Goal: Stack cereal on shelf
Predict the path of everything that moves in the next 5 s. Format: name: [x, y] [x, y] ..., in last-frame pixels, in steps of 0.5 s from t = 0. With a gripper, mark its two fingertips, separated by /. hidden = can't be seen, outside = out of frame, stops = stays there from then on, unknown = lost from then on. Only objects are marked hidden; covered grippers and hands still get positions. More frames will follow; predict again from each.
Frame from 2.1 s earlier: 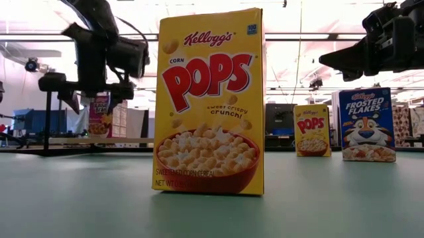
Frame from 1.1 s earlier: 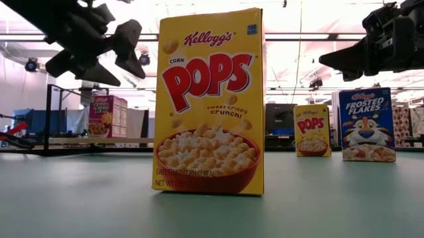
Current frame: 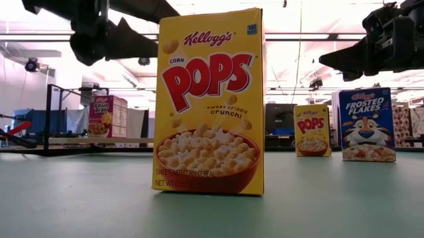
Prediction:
yellow Corn Pops cereal box: [209, 104] [211, 103] [213, 102] [214, 102] [214, 102] [214, 102] [214, 102] [215, 102] [225, 105] [231, 79] [189, 60]
robot's left gripper: [167, 54]/[182, 28] [172, 67]/[181, 34] [185, 31]/outside [191, 22]/outside outside outside [224, 39]/outside [219, 89]/[229, 57] [215, 87]/[221, 70] [219, 60]/[225, 45] [174, 40]/[174, 28]

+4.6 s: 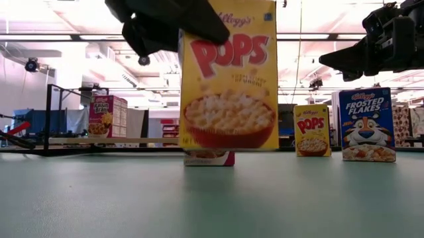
yellow Corn Pops cereal box: [229, 72] [179, 57] [143, 50] [159, 74] [161, 99] [165, 112] [166, 116] [166, 116] [166, 116] [164, 115] [158, 114]
robot's left gripper: [218, 55]/[223, 39] [159, 43]/[158, 34] [138, 38]/[138, 34] [154, 65]/[158, 64] [153, 90]/[158, 88] [159, 106]/[163, 105] [159, 105]/[166, 103] [157, 94]/[163, 92] [161, 103]/[167, 101] [161, 107]/[163, 107] [154, 106]/[155, 107]

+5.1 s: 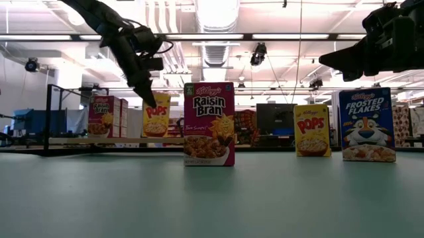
robot's left gripper: [154, 106]/[154, 107] [154, 106]/[153, 107] [150, 111]/[150, 112] [149, 108]/[149, 109] [156, 89]/[157, 86] [169, 76]/[170, 71] [186, 59]/[185, 55] [197, 8]/outside [196, 8]/outside [214, 36]/[226, 13] [215, 31]/[228, 7]
robot's right gripper: [321, 81]/[320, 82] [321, 81]/[320, 82] [321, 81]/[320, 82] [321, 81]/[320, 82] [321, 81]/[320, 82] [321, 81]/[320, 82] [321, 81]/[320, 82] [321, 81]/[320, 82] [320, 74]/[319, 75] [319, 65]/[319, 67] [315, 41]/[315, 43]

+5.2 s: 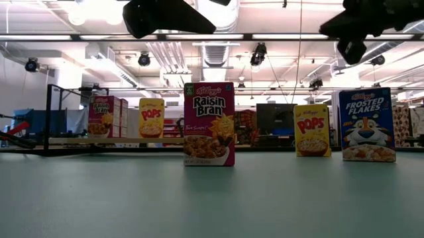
blue Frosted Flakes cereal box: [367, 125] [367, 125] [367, 125] [367, 125] [367, 125] [367, 125] [367, 125] [360, 121] [344, 110] [259, 48] [231, 46]
robot's left gripper: [214, 30]/[227, 5] [216, 30]/[229, 4] [215, 31]/[229, 5] [214, 32]/[227, 7] [214, 32]/[227, 7] [214, 32]/[227, 7] [214, 33]/[227, 7] [213, 33]/[226, 8] [195, 37]/[208, 11] [173, 39]/[184, 18] [165, 45]/[176, 27]
robot's right gripper: [318, 51]/[317, 52] [349, 82]/[349, 85] [350, 91]/[353, 99] [340, 83]/[344, 90] [340, 86]/[344, 92] [351, 95]/[355, 102] [352, 111]/[355, 117] [357, 126]/[358, 128] [335, 109]/[336, 112] [264, 45]/[265, 50] [234, 29]/[236, 34]

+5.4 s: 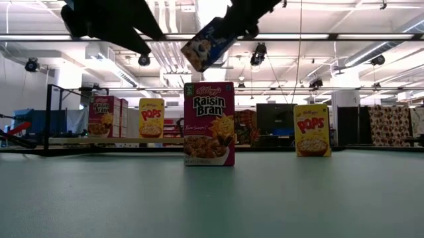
blue Frosted Flakes cereal box: [209, 44] [200, 69] [198, 79] [193, 97] [186, 104] [185, 111] [191, 112] [190, 115] stops
robot's left gripper: [149, 53]/[159, 39] [129, 62]/[138, 55] [123, 65]/[134, 58] [122, 66]/[134, 59] [112, 68]/[121, 60] [104, 70]/[112, 62] stops
robot's right gripper: [217, 42]/[220, 44] [205, 67]/[208, 68] [202, 76]/[205, 76] [197, 93]/[199, 94] [190, 99]/[192, 99] [188, 104]/[191, 104] [192, 105]/[196, 105] [192, 107]/[196, 107] [191, 110]/[195, 109] [188, 106]/[192, 106] [187, 106]/[190, 105]

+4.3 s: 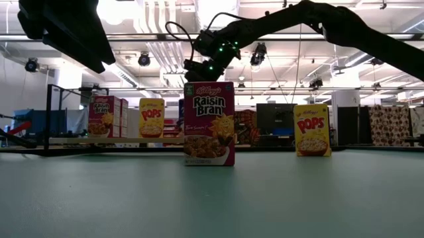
robot's left gripper: [102, 71]/[110, 63] [102, 71]/[111, 63] [102, 71]/[111, 63] [102, 71]/[111, 63] [102, 71]/[111, 63] [102, 71]/[112, 63] [104, 70]/[113, 62] [121, 56]/[131, 50] [148, 48]/[157, 43] [170, 43]/[178, 36] [174, 38]/[183, 30]
robot's right gripper: [188, 106]/[193, 106] [188, 107]/[192, 105] [183, 103]/[187, 103] [184, 103]/[188, 103] [184, 104]/[188, 103] [183, 103]/[188, 103] [189, 92]/[194, 93] [218, 80]/[222, 85] [248, 78]/[250, 85] [290, 89]/[294, 93] [298, 114]/[300, 115]

